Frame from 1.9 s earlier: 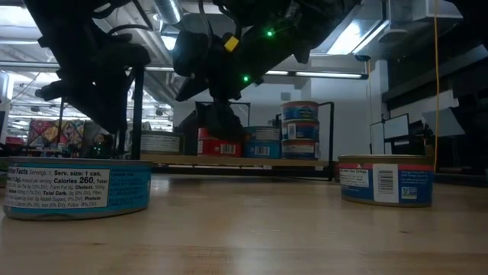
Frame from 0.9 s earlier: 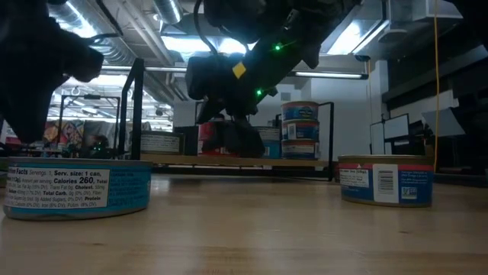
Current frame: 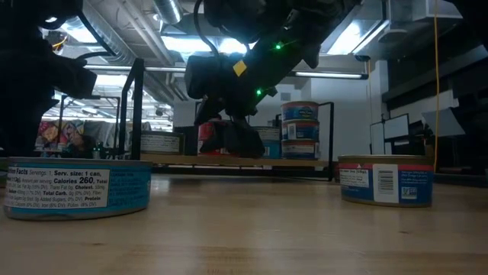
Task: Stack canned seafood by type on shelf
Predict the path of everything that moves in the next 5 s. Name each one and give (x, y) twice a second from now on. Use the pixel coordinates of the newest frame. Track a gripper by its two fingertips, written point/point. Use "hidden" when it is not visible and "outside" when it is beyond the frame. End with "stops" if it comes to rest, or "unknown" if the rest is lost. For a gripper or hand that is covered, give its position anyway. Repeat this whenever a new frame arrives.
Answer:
green seafood can: (5, 174) (5, 174) (5, 174) (22, 172) (56, 155) (95, 143) (123, 131) (142, 134) (159, 149) (176, 126) (203, 109)
teal tuna can: (78, 188) (78, 188) (78, 188) (78, 188) (78, 188) (78, 188) (78, 188) (74, 189) (69, 191) stops
robot's left gripper: (9, 166)/(14, 166) outside outside (23, 152)/(23, 152) (69, 124)/(69, 124) (104, 98)/(104, 98) (130, 83)/(130, 83) (136, 76)/(136, 76) (104, 76)/(107, 52) (83, 93)/(85, 70) (69, 107)/(71, 87)
robot's right gripper: (203, 149)/(197, 124) (203, 149)/(197, 124) (203, 150)/(197, 124) (188, 159)/(176, 130) (178, 165)/(161, 135) (141, 131)/(129, 101) (140, 128)/(129, 100) (147, 133)/(140, 119) (174, 162)/(164, 148) (193, 135)/(183, 120) (208, 109)/(199, 96)

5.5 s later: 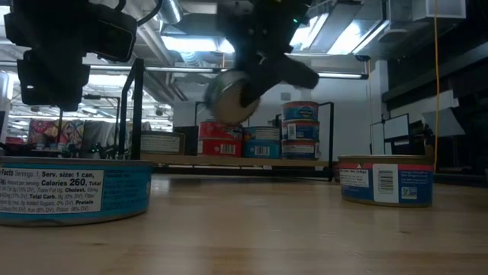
green seafood can: (232, 97) (210, 76) (179, 71) (173, 76) (171, 85) (170, 93) (170, 99) (169, 101) (171, 105) (175, 109) (177, 113)
robot's left gripper: (69, 107)/(71, 87) (76, 109)/(79, 90) (81, 111)/(83, 93) (84, 114)/(86, 97) (77, 133)/(77, 123) (111, 136)/(115, 135) (120, 138)/(126, 137) (124, 137)/(129, 136) (137, 138)/(142, 138) stops
robot's right gripper: (243, 103)/(234, 94) (217, 80)/(213, 74) (184, 80)/(183, 72) (181, 80)/(181, 69) (174, 94)/(175, 82) (178, 104)/(179, 92) (176, 106)/(177, 94) (175, 112)/(174, 99) (181, 122)/(179, 109) (184, 125)/(182, 112) (185, 127)/(182, 111)

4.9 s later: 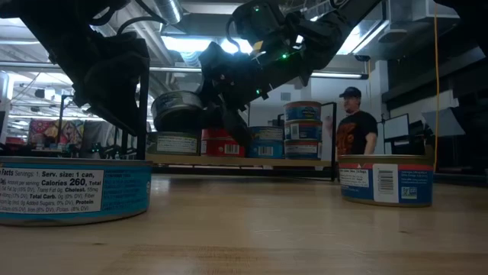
green seafood can: (178, 112) (175, 114) (177, 116) (172, 112) (175, 116) (175, 116) (176, 117) (178, 120) (175, 123) stops
robot's left gripper: (136, 139)/(142, 139) (137, 137)/(142, 137) (135, 137)/(140, 136) (139, 135)/(144, 133) (140, 134)/(145, 132) (140, 134)/(145, 132) (140, 134)/(145, 132) (140, 134)/(145, 132) (140, 134)/(145, 132) (125, 111)/(127, 103) (148, 16)/outside
robot's right gripper: (184, 126)/(182, 112) (185, 129)/(181, 108) (191, 138)/(186, 117) (183, 125)/(179, 105) (192, 134)/(184, 115) (192, 126)/(183, 108) (202, 134)/(190, 116) (206, 133)/(193, 117) (204, 128)/(191, 112) (220, 129)/(204, 111) (240, 114)/(221, 98)

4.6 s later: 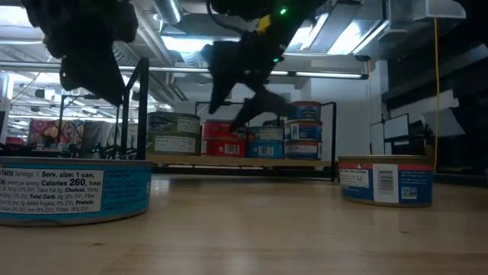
teal tuna can: (68, 191) (68, 191) (68, 191) (68, 191) (68, 191) (87, 189) (110, 188) (157, 184) (184, 181) (195, 180) (206, 178)
robot's left gripper: (121, 105)/(123, 96) outside outside (34, 104)/(5, 93) (29, 113)/(14, 108) (50, 148)/(0, 139) (73, 170)/(23, 177) (143, 166)/(134, 171) (195, 163)/(193, 166) (211, 164)/(211, 164) (212, 162)/(209, 167)
robot's right gripper: (229, 130)/(211, 112) (240, 115)/(222, 98) (277, 124)/(252, 112) (287, 121)/(257, 110) (288, 122)/(258, 111) (288, 122)/(258, 111) (301, 126)/(269, 116) (352, 117)/(317, 110) (294, 135)/(269, 115) (288, 141)/(264, 121) (280, 133)/(258, 113)

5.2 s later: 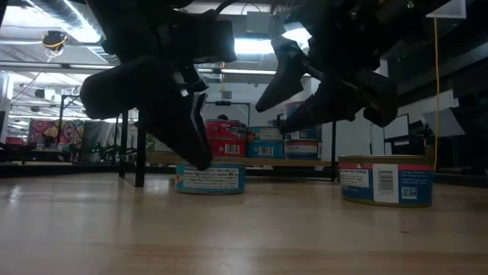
teal tuna can: (210, 178) (211, 178) (211, 178) (210, 178) (210, 178) (209, 178) (206, 178) (214, 171) (225, 166) (244, 160) (251, 160)
blue can with red stripe: (386, 180) (386, 180) (385, 180) (382, 181) (382, 181) (382, 181) (389, 180) (395, 180) (401, 180) stops
robot's left gripper: (208, 163)/(204, 169) (201, 168)/(196, 174) (201, 169)/(199, 171) (202, 170)/(202, 170) (206, 169)/(206, 169) (206, 169)/(206, 169) (206, 168)/(206, 168) (224, 153)/(224, 153) (239, 144)/(239, 144) (258, 131)/(258, 131) (262, 128)/(262, 127)
robot's right gripper: (279, 131)/(257, 110) (265, 127)/(246, 107) (251, 150)/(233, 126) (248, 152)/(231, 128) (231, 122)/(221, 104) (231, 159)/(222, 141) (241, 170)/(229, 151) (249, 176)/(230, 150) (251, 175)/(234, 146) (259, 179)/(241, 150) (257, 173)/(246, 156)

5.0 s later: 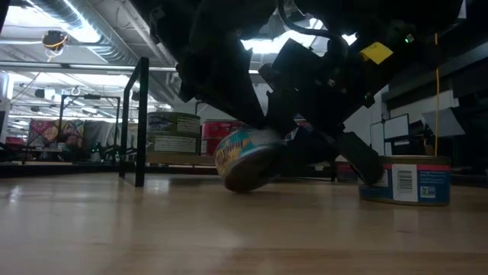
teal tuna can: (251, 160) (256, 156) (265, 76) (262, 91) (260, 100) (259, 107) (261, 113) (263, 114) (266, 115) stops
robot's left gripper: (262, 128)/(262, 127) (262, 79)/(269, 69) (245, 1)/outside (243, 1)/outside stops
robot's right gripper: (257, 173)/(246, 156) (263, 169)/(252, 153) (269, 90)/(261, 78) (267, 99)/(264, 89) (261, 105)/(259, 97) (260, 119)/(258, 111) (264, 126)/(260, 114) (268, 127)/(264, 111) (272, 131)/(265, 114) (269, 121)/(261, 106) (279, 127)/(267, 112)

